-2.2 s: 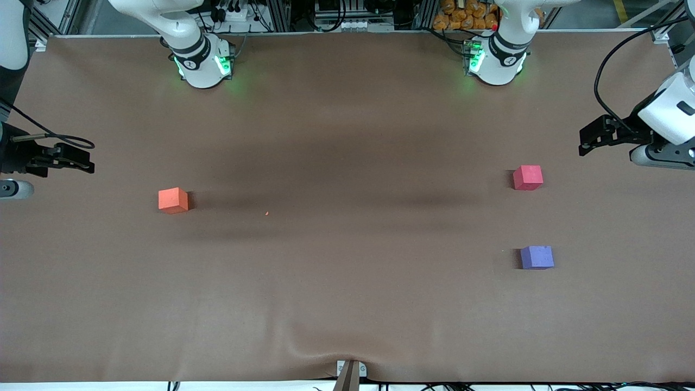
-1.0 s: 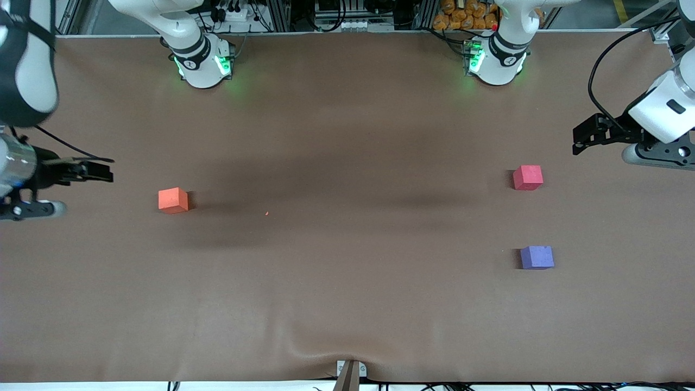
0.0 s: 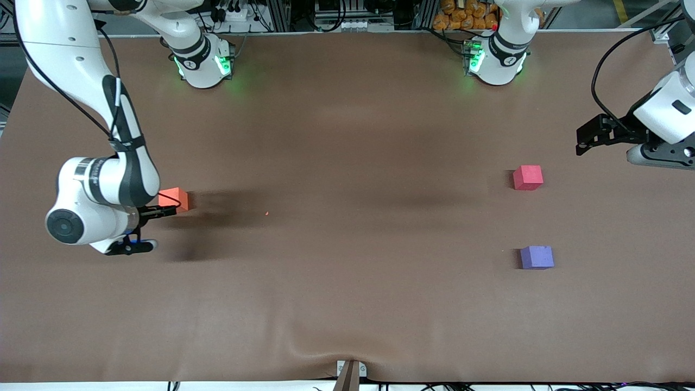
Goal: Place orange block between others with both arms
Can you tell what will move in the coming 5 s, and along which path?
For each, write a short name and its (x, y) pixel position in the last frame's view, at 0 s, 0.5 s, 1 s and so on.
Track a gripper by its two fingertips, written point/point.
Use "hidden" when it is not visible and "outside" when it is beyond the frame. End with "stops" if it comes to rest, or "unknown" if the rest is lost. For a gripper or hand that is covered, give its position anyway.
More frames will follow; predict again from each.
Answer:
orange block: (173, 200) (173, 200) (173, 200) (173, 200) (173, 202) (178, 218) (243, 221) (314, 195) (346, 183) (361, 179) (361, 179)
robot's left gripper: (580, 152)/(627, 156) (584, 152)/(631, 156) (591, 153)/(638, 156) (591, 153)/(638, 156) (591, 153)/(638, 156) (591, 153)/(638, 156) (591, 153)/(638, 156) (589, 152)/(636, 156) (582, 152)/(629, 156) (545, 157)/(589, 165) (523, 169)/(563, 178)
robot's right gripper: (142, 211)/(172, 209) (152, 211)/(181, 206) (153, 209)/(181, 204) (154, 204)/(181, 199) (161, 200)/(179, 197) (162, 220)/(180, 216) (238, 218)/(255, 215) (304, 192)/(319, 191) (340, 178)/(355, 177) (351, 176)/(368, 175) (341, 186)/(367, 184)

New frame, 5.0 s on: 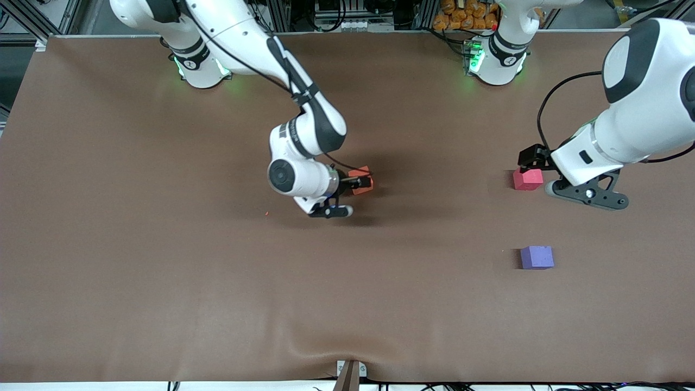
orange block: (361, 179) (361, 179) (361, 179) hidden hidden hidden hidden (365, 181) hidden (448, 210) (502, 206)
robot's left gripper: (524, 169)/(565, 178) (486, 188)/(521, 191) (404, 174)/(438, 172) (361, 177)/(391, 170) (346, 185)/(374, 175) (348, 184)/(375, 175) (350, 181)/(376, 174) (356, 184)/(373, 180) (383, 212)/(400, 207) (435, 214)/(453, 209) (494, 206)/(513, 202)
robot's right gripper: (342, 184)/(368, 182) (301, 197)/(328, 195) (215, 199)/(248, 196) (139, 185)/(178, 184) (80, 182)/(121, 176) (56, 185)/(99, 179) (57, 189)/(100, 184) (48, 190)/(91, 187) (49, 189)/(91, 185) (60, 190)/(101, 185) (59, 190)/(100, 185)

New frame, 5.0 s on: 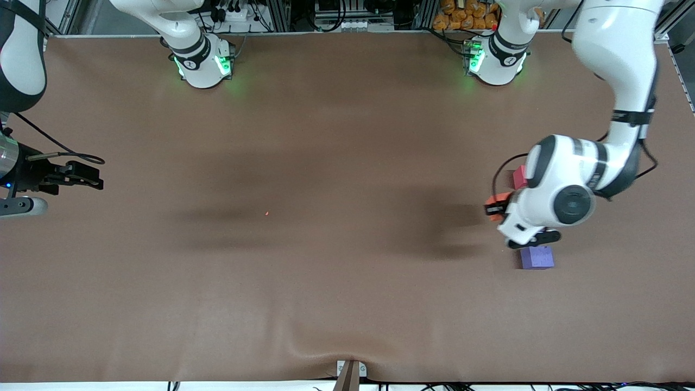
orange block: (501, 206) (534, 207) (534, 211) stops
robot's left gripper: (491, 206)/(510, 202) (532, 204)/(551, 202) (526, 208)/(544, 208) (525, 212)/(542, 212) (524, 212)/(542, 212) (524, 220)/(554, 218) (551, 221)/(588, 218) (540, 190)/(581, 190) (550, 169)/(594, 169) (578, 133)/(627, 133) (575, 113)/(625, 116)
robot's right gripper: (59, 190)/(100, 185) (60, 189)/(101, 184) (60, 189)/(101, 184) (61, 187)/(102, 182) (62, 187)/(102, 182) (61, 187)/(102, 182) (54, 179)/(95, 174) stops

